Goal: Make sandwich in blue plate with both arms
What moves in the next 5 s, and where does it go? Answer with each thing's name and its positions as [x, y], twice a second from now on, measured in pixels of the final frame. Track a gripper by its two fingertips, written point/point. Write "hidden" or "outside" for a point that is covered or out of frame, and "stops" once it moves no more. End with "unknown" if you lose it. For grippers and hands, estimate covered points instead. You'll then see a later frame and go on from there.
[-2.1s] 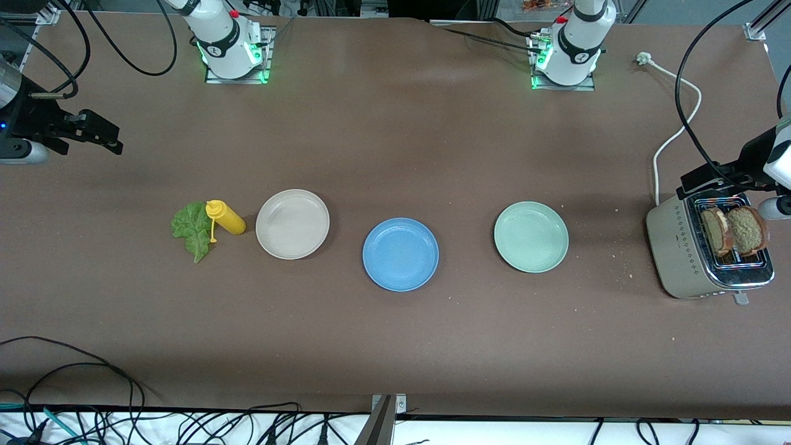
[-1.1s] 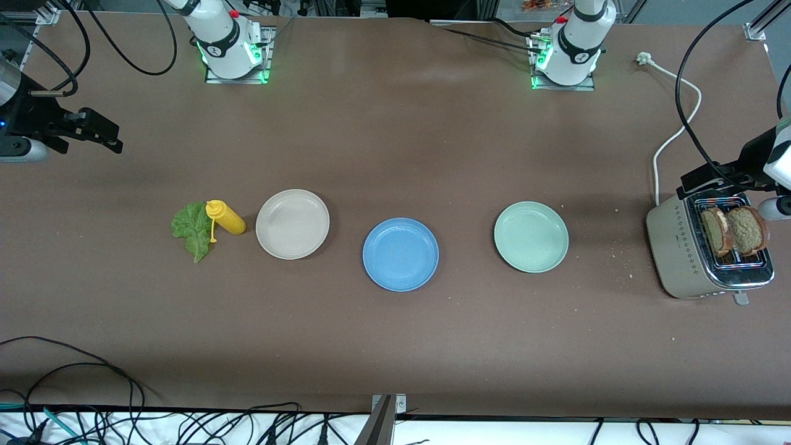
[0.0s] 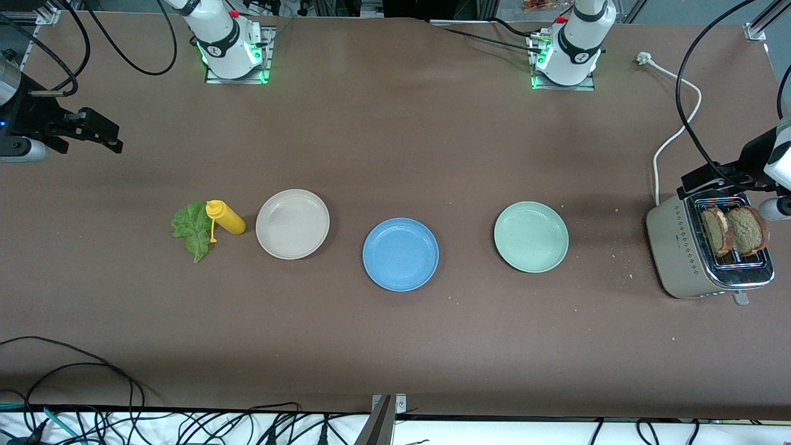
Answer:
robot's left gripper: [680, 194]/[727, 190] [680, 194]/[727, 190] [692, 194]/[738, 189] [692, 194]/[738, 190] [692, 195]/[738, 190] [699, 194]/[745, 189] [743, 191]/outside [750, 209]/outside [721, 219]/[760, 215] [706, 221]/[742, 218] [704, 221]/[726, 219]

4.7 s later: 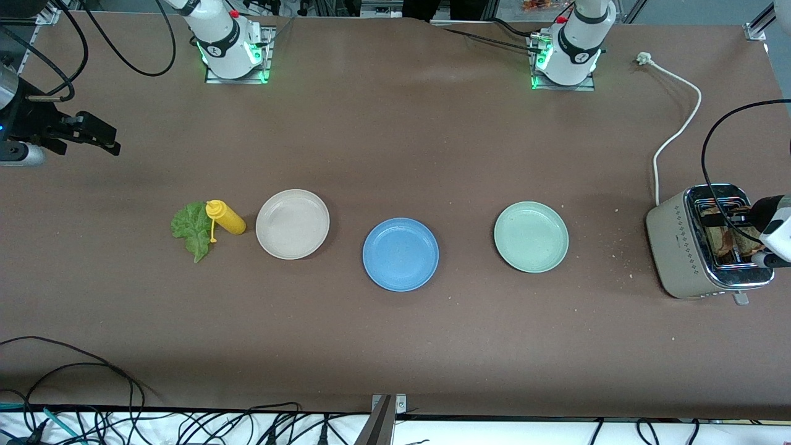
brown bread slice: [712, 231] [716, 231] [729, 234] [750, 218] [672, 221] [554, 236] [463, 254] [411, 259] [396, 256] [390, 254] [389, 252]
robot's left gripper: [704, 221]/[736, 219] [709, 220]/[719, 219] [730, 221]/[736, 220] [765, 192]/[769, 191] [678, 201]/[682, 199] [557, 218]/[560, 216] [449, 235]/[451, 233] [403, 243]/[405, 241] [385, 237]/[388, 235] stops

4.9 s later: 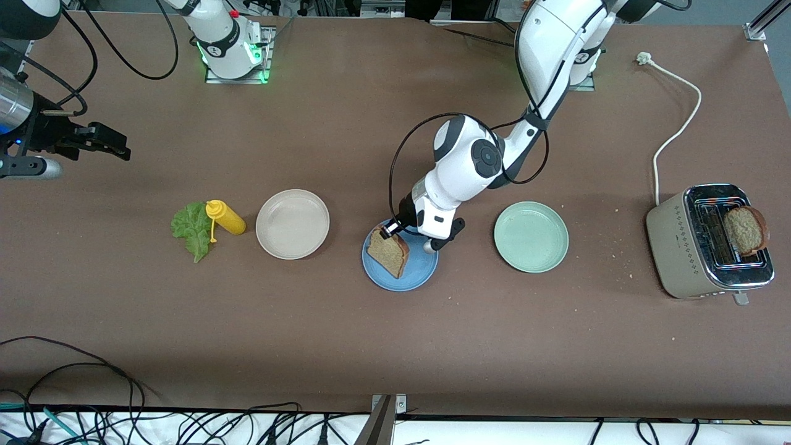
green lettuce leaf: [193, 230] [193, 230] [193, 230] [193, 230] [193, 230] [193, 230] [193, 230] [193, 230] [191, 232] [187, 234] [165, 229]
robot's left gripper: [381, 234]/[383, 232] [378, 237]/[389, 229] [389, 228]/[413, 216] [422, 227]/[451, 213] [532, 232]/[564, 213] [622, 225]/[659, 208] [660, 214]/[701, 200] [659, 207]/[703, 197] [670, 200]/[716, 193] [672, 189]/[721, 187] [672, 189]/[721, 187]
robot's right gripper: [79, 155]/[126, 156] [79, 155]/[126, 156] [79, 155]/[126, 156] [78, 153]/[125, 154] [54, 154]/[103, 158] [57, 201]/[100, 204] [123, 224]/[160, 223] [160, 224]/[192, 222] [177, 232]/[200, 230] [185, 234]/[191, 233] [174, 231]/[178, 231]

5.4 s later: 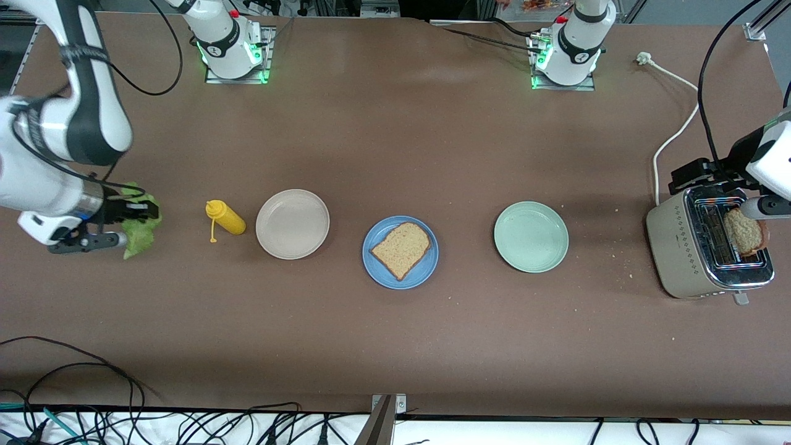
green lettuce leaf: [138, 222] [197, 217] [277, 223] [356, 237] [389, 247] [404, 248] stops
robot's right gripper: [141, 220]/[146, 220] [173, 211]/[179, 211] [280, 229]/[285, 230] [361, 240]/[365, 242] [394, 254]/[397, 256] [390, 237]/[407, 247] [360, 219]/[392, 235] [296, 226]/[336, 228] [245, 229]/[289, 226] [207, 236]/[252, 231] [166, 232]/[206, 220]

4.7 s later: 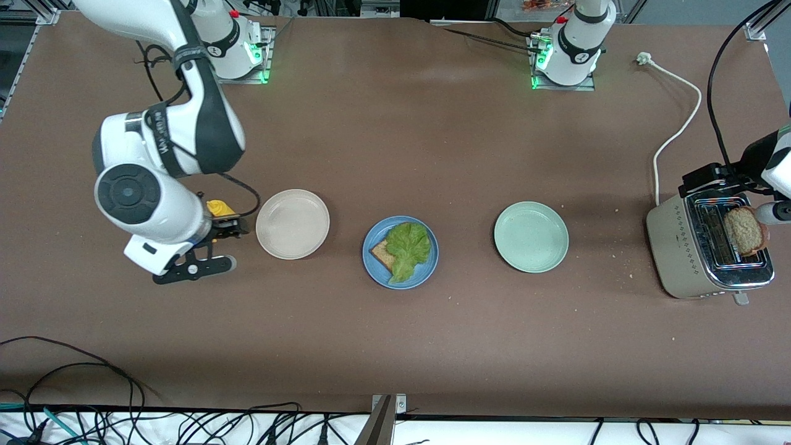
yellow mustard bottle: [226, 218] [226, 218] [226, 218] [226, 218] [226, 218] [226, 218] [226, 218] [223, 217] [219, 216] [261, 218] [278, 215]
robot's right gripper: [191, 241]/[235, 234] [158, 220]/[192, 204] [164, 220]/[183, 194] [193, 233]/[200, 201] [217, 226]/[216, 193] [224, 228]/[225, 195] [231, 224]/[231, 205] [227, 223]/[227, 218] [227, 217]/[227, 214] [257, 218]/[258, 215] [297, 214]/[298, 212]

